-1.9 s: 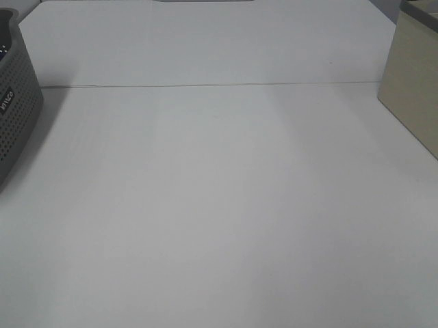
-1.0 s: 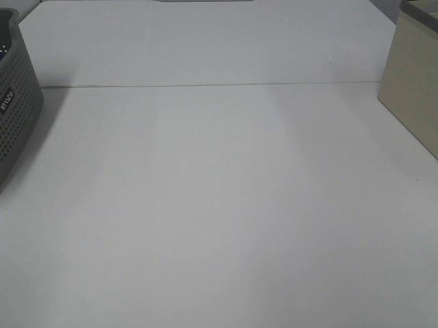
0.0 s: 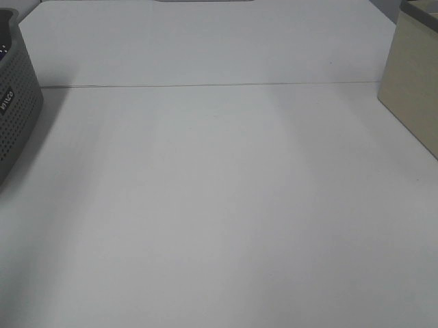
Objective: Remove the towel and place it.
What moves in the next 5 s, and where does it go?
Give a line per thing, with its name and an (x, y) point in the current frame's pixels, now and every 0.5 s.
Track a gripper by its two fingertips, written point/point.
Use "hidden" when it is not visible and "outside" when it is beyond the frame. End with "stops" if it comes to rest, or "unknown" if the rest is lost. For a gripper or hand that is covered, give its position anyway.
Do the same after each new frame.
blue towel: (2, 55) (2, 55) (2, 55) (2, 55) (2, 55) (2, 55) (2, 55) (2, 55) (2, 55) (2, 51) (3, 41)

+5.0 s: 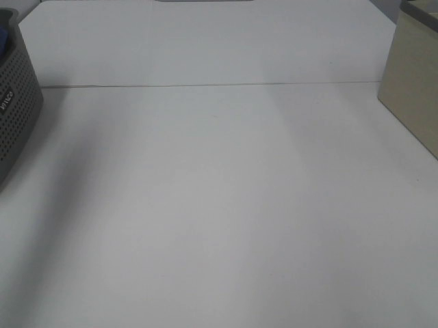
blue towel: (3, 41) (21, 49) (59, 52) (69, 60) (71, 61) (74, 63) (75, 64) (83, 64) (109, 56) (184, 60) (241, 83)
right gripper: outside (383, 231)/(422, 150) (304, 139)/(322, 93) (240, 117)/(256, 82) (175, 112)/(195, 78) (109, 108)/(134, 74) (104, 104)/(123, 84) (121, 94)/(124, 89) (173, 78)/(175, 73) (245, 40)/(246, 35) outside

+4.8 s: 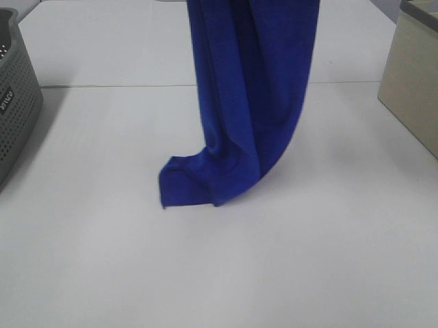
blue towel: (245, 89) (235, 75) (222, 67) (208, 61) (195, 53) (200, 49) (206, 50) (196, 56) (184, 65) (175, 73) (184, 91)

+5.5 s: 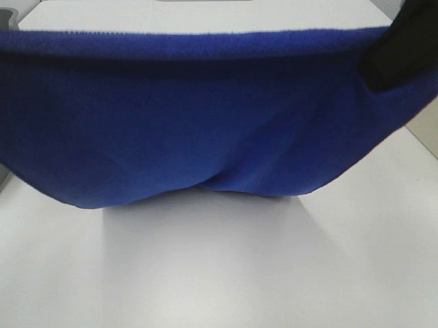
blue towel: (202, 111) (202, 172) (201, 232) (198, 234) stops
left gripper: outside outside outside outside outside outside outside outside (114, 258)/(82, 230) (111, 211)/(75, 195) (111, 172)/(75, 166)
right gripper: (367, 83)/(362, 75) outside outside outside outside outside outside outside (299, 263)/(331, 260) (291, 205)/(325, 208) (286, 157)/(323, 163)

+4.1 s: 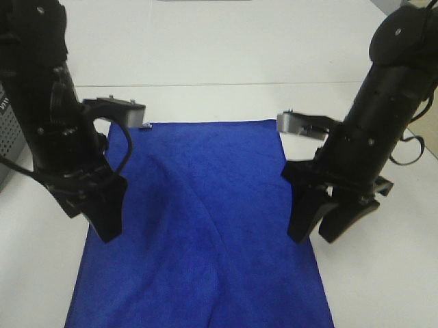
blue towel: (198, 235) (198, 235) (198, 235) (198, 235) (198, 235) (198, 235) (199, 235) (199, 235) (200, 235) (202, 228) (203, 217)
left gripper: (112, 240)/(75, 216) (111, 201)/(75, 187) (111, 162)/(75, 158) (112, 131)/(76, 136) (118, 136)/(83, 141) (131, 135)/(97, 142) (154, 134)/(123, 139) (152, 136)/(130, 139) (147, 139)/(138, 141) (148, 116)/(144, 118) (153, 80)/(148, 84)
right gripper: (295, 241)/(326, 241) (290, 192)/(324, 196) (284, 144)/(323, 151) (279, 108)/(320, 118) (276, 121)/(316, 131) (260, 127)/(298, 136) (243, 130)/(276, 135) (255, 133)/(270, 136) (258, 132)/(265, 133) (265, 116)/(269, 117) (266, 89)/(270, 91)

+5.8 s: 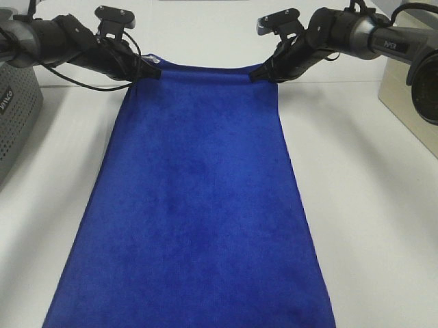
left gripper: (161, 72)/(157, 78) (165, 73)/(161, 78) (165, 81)/(162, 87) (150, 75)/(136, 76) (125, 59)/(93, 52) (112, 50)/(70, 39) outside outside outside outside outside
right gripper: (250, 76)/(253, 81) (250, 84)/(254, 88) (251, 85)/(254, 90) (263, 75)/(278, 77) (283, 55)/(316, 55) (294, 45)/(336, 42) outside outside outside outside outside

